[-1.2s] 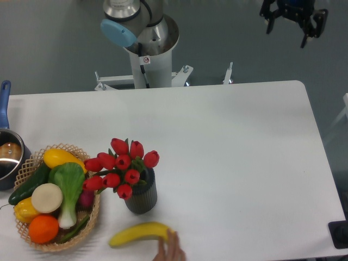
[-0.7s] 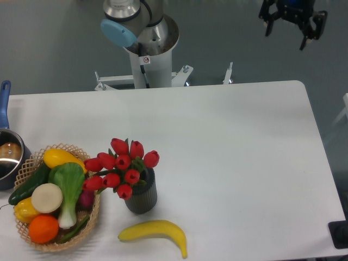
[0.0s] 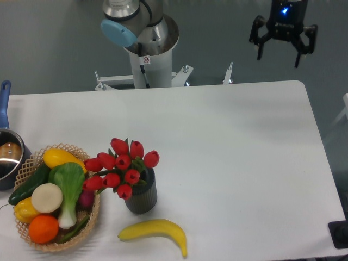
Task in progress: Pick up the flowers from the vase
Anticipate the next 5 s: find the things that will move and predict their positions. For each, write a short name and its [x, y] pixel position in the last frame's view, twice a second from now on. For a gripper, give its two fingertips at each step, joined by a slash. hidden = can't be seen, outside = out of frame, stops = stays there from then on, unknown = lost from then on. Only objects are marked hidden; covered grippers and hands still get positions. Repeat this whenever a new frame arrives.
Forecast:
gripper: [292, 65]/[258, 58] [284, 81]/[249, 74] [245, 108]/[212, 95] [212, 137]/[183, 118] [182, 146]/[157, 125] [162, 159]/[140, 135] [155, 171]/[134, 146] [150, 176]/[130, 150] [145, 181]/[125, 154] [141, 184]/[121, 157] [138, 183]/[121, 160]

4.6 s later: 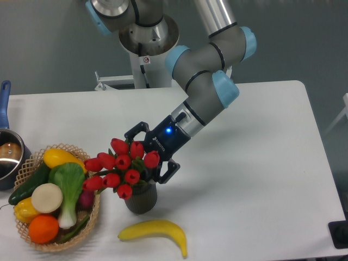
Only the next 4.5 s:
red tulip bouquet: [123, 169] [121, 168] [122, 166] [125, 161] [123, 151] [121, 140] [114, 122] [113, 104] [177, 100] [258, 99]
gripper: [141, 184]/[121, 157] [135, 183]/[120, 162] [132, 181]/[123, 168] [135, 175]/[125, 163] [134, 167]/[124, 154] [133, 159]/[121, 146] [129, 146]/[115, 133] [118, 128]/[102, 113] [206, 108]/[186, 98] [295, 99]/[274, 98]

